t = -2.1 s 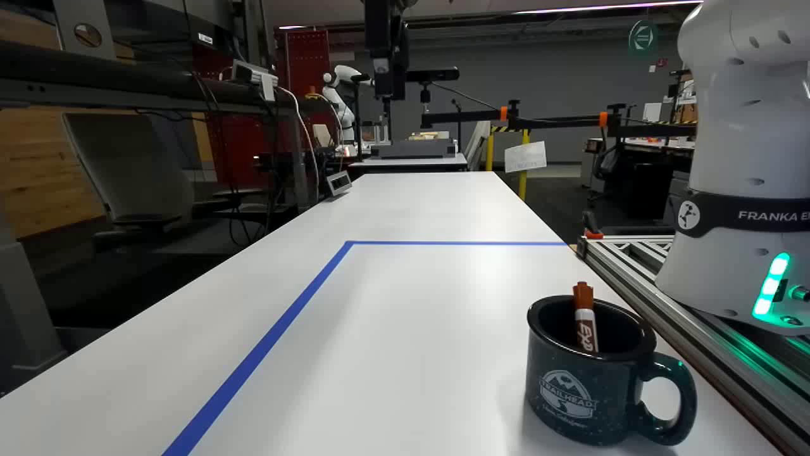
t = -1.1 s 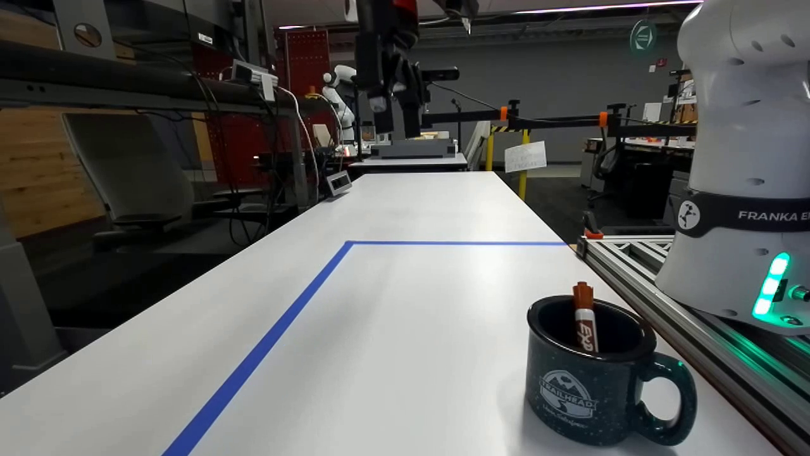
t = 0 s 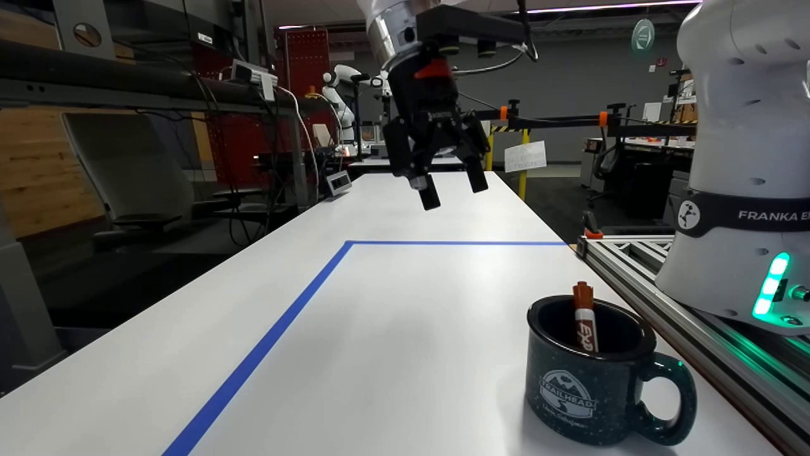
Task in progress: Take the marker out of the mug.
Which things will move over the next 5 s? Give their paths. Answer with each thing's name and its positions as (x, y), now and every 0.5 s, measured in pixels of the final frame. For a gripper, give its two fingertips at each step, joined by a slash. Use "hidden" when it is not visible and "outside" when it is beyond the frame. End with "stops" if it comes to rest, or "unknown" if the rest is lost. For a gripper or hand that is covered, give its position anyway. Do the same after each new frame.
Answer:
gripper: (478, 192)/(436, 209) (517, 206)/(456, 218) (561, 217)/(491, 230) (558, 215)/(487, 227) (598, 223)/(533, 244) (610, 239)/(558, 265) (597, 263)/(551, 287) (604, 272)/(563, 295) (607, 287)/(581, 302) (611, 291)/(586, 307) (607, 296)/(590, 308)

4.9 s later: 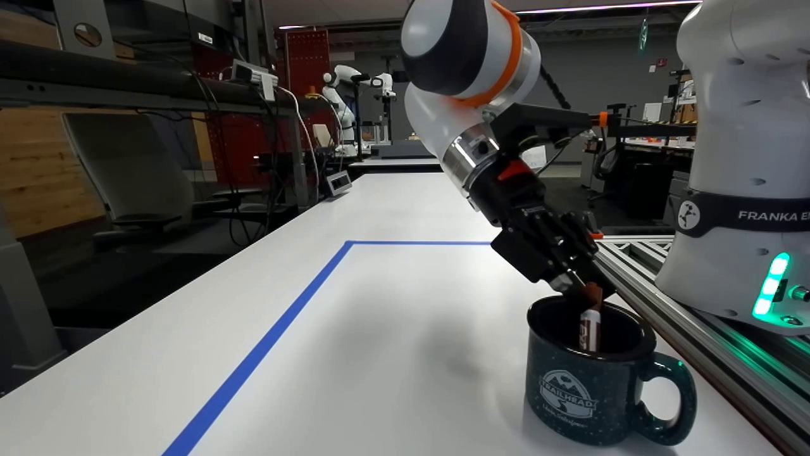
brown Expo marker: (589, 343) (586, 343) (573, 348) (567, 346) (563, 343) (563, 343) (563, 343) (565, 343) (566, 343) (569, 345) (573, 346)
dark green speckled mug: (601, 371) (601, 372) (578, 373) stops
gripper: (608, 296)/(590, 308) (602, 295)/(585, 306) (597, 300)/(592, 303) (599, 296)/(584, 304) (595, 292)/(578, 301) (598, 295)/(580, 304) (601, 299)/(588, 307) (602, 301)/(588, 308) (605, 302)/(590, 309) (612, 303)/(598, 311) (621, 308)/(614, 314)

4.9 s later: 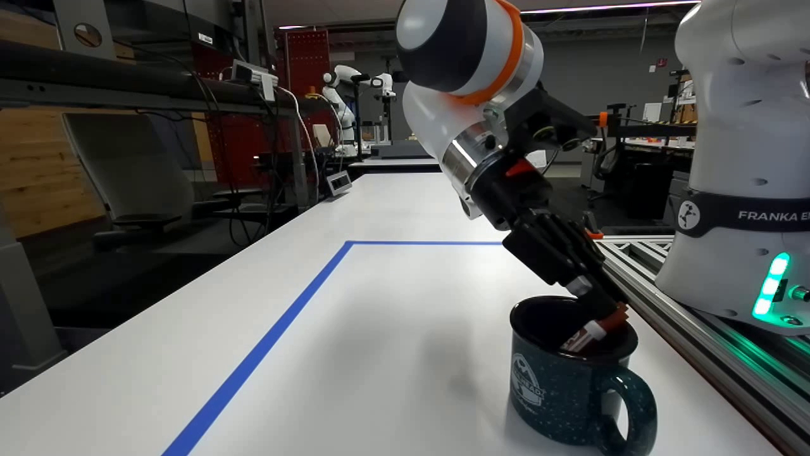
brown Expo marker: (572, 346) (581, 347) (583, 347) (583, 347) (583, 347) (583, 347) (584, 347) (585, 346) (585, 329) (563, 262) (497, 245)
gripper: (621, 307)/(611, 314) (624, 310)/(623, 311) (627, 309)/(621, 313) (601, 302)/(585, 310) (593, 308)/(578, 316) (607, 317)/(597, 326) (615, 319)/(609, 329) (610, 331)/(607, 342) (610, 324)/(608, 330) (590, 240)/(585, 239) (517, 241)/(509, 241)

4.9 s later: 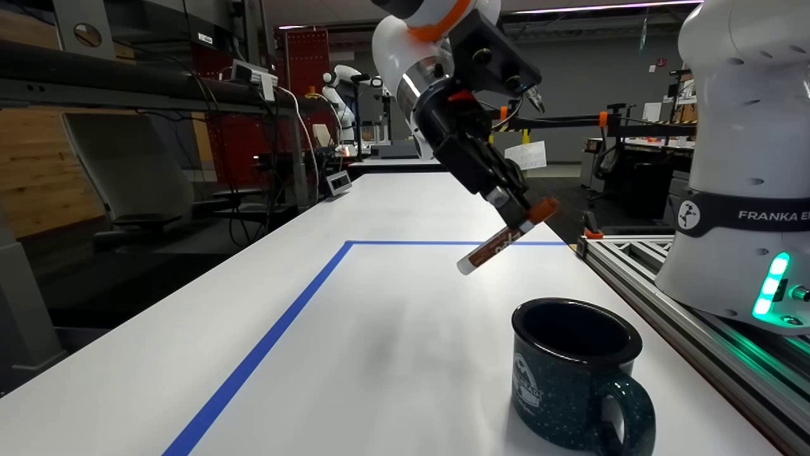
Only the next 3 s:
brown Expo marker: (508, 236) (467, 272) (458, 296) (458, 304) stops
gripper: (534, 227)/(526, 225) (486, 272)/(478, 274) (475, 300)/(467, 304) (479, 311)/(461, 321) (501, 291)/(462, 311) (482, 228)/(457, 250) (461, 168)/(452, 194)

